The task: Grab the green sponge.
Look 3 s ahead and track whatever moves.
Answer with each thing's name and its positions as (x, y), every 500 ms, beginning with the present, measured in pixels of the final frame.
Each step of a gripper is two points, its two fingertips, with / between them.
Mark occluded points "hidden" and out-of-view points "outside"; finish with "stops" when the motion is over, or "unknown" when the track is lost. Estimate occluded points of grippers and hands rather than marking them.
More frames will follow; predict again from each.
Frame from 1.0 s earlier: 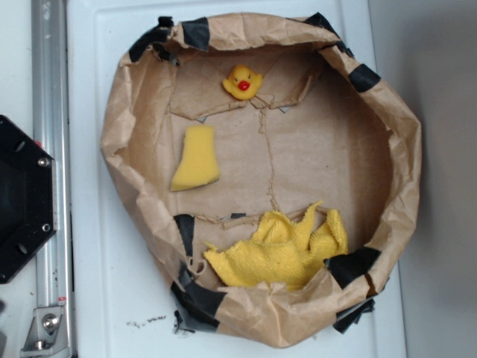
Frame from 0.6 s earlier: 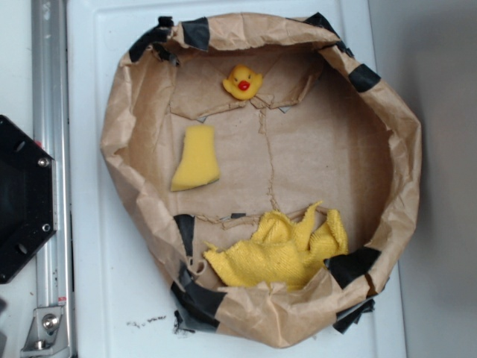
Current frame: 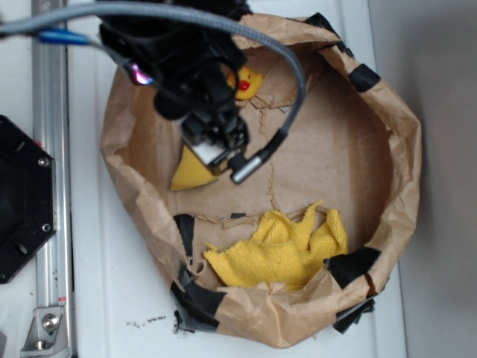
yellow sponge with green underside: (196, 159) (196, 159) (196, 159) (196, 159) (196, 159) (205, 146) hidden
black robot gripper: (134, 73)/(206, 155) (160, 100)/(236, 159) (191, 110)/(267, 167) (188, 127)/(259, 179) (162, 148)/(224, 195) (175, 141)/(225, 180) (187, 138)/(218, 166)

